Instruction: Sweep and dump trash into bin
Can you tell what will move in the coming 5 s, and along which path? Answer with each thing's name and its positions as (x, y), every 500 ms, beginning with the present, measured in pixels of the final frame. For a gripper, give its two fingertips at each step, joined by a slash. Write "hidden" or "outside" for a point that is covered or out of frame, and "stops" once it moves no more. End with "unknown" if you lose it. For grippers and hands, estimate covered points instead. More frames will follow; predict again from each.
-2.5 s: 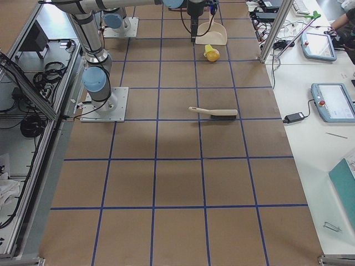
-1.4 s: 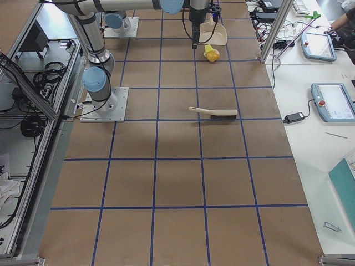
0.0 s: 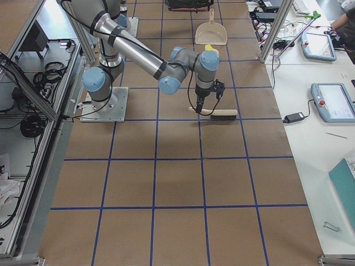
beige hand brush with black bristles: (217, 113) (217, 113) (217, 113) (217, 113) (217, 105) (216, 93) (216, 81) (214, 70) (211, 62) (207, 60) (203, 57)
robot's left gripper: (211, 13)/(200, 14) (217, 15)/(206, 14) (217, 17)/(206, 17) (217, 18)/(206, 19) (215, 19)/(209, 19) stops
robot's right gripper: (200, 102)/(198, 114) (200, 107)/(198, 118) (200, 107)/(200, 117) (200, 108)/(200, 115) (200, 109)/(200, 113) (201, 99)/(201, 102) (201, 80)/(201, 84) (198, 65)/(198, 68) (195, 56)/(194, 60) (192, 54)/(192, 57) (190, 53)/(189, 55)

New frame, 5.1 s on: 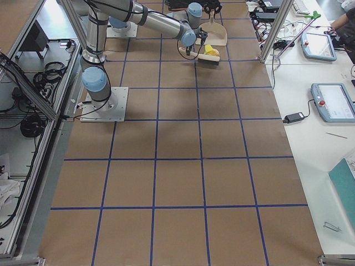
beige hand brush with black bristles: (202, 57) (202, 54) (202, 51) (201, 44) (200, 37) (200, 33) (202, 35) (207, 39) (211, 43) (213, 47) (213, 47)
yellow sponge piece: (209, 49) (209, 46) (209, 43) hidden hidden hidden hidden (208, 35) stops
orange potato-like lump: (212, 54) (214, 52) (216, 49) (217, 46) (218, 42) (217, 42) (216, 44) (216, 45) (216, 44) (216, 42) (216, 41)
robot's right gripper: (189, 52)/(188, 55) (189, 49)/(188, 51) (190, 45)/(189, 48) (188, 40)/(187, 42) (188, 28)/(187, 31) (186, 25)/(184, 28) (184, 27)/(183, 30) (192, 36)/(192, 39) (200, 44)/(200, 46) (200, 46)/(200, 49) (199, 43)/(198, 46)

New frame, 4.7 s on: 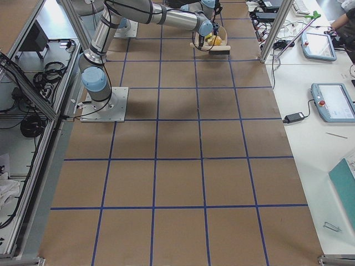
beige hand brush with black bristles: (214, 49) (213, 46) (211, 44) (210, 41) (209, 40) (215, 45) (221, 51) (225, 59) (223, 82) (220, 104) (219, 112)
beige dustpan: (211, 32) (211, 32) (211, 32) (211, 32) (211, 32) (212, 29) (212, 26) (212, 23) hidden hidden hidden
robot's left gripper: (215, 20)/(211, 20) (215, 20)/(211, 20) (215, 20)/(211, 20) (215, 20)/(211, 20) (215, 20)/(211, 20) (214, 21)/(210, 21) (215, 18)/(211, 18) (210, 8)/(206, 8) outside outside outside
robot's right gripper: (200, 46)/(200, 49) (198, 42)/(198, 45) (197, 41)/(197, 43) (196, 37)/(195, 40) (195, 34)/(194, 37) (198, 36)/(198, 38) (205, 42)/(205, 44) (211, 63)/(210, 66) (210, 89)/(210, 93) (203, 107)/(203, 110) (201, 109)/(201, 113)

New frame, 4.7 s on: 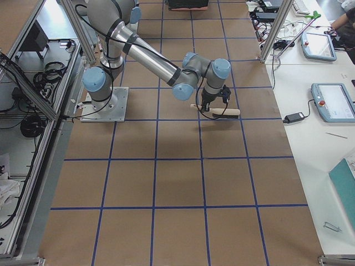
robot's left gripper: outside outside outside outside outside outside outside outside (210, 2)/(206, 2) (213, 14)/(209, 14) (214, 17)/(210, 17)
robot's right gripper: (202, 108)/(202, 112) (201, 109)/(201, 113) (200, 110)/(200, 114) (200, 110)/(200, 114) (202, 105)/(202, 116) (208, 90)/(210, 101) (209, 57)/(211, 66) (201, 36)/(204, 47) (200, 35)/(203, 46) (200, 35)/(203, 46) (199, 37)/(202, 49)

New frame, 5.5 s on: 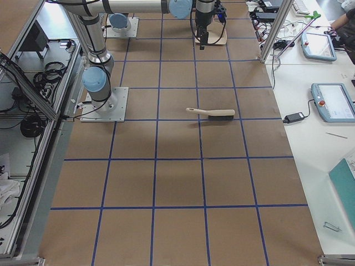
robot's left gripper: (214, 18)/(210, 18) (214, 19)/(210, 19) (213, 20)/(209, 19) (213, 19)/(209, 19) (213, 19)/(209, 19) (217, 17)/(207, 17) (214, 12)/(205, 13) outside/(196, 0) outside outside outside

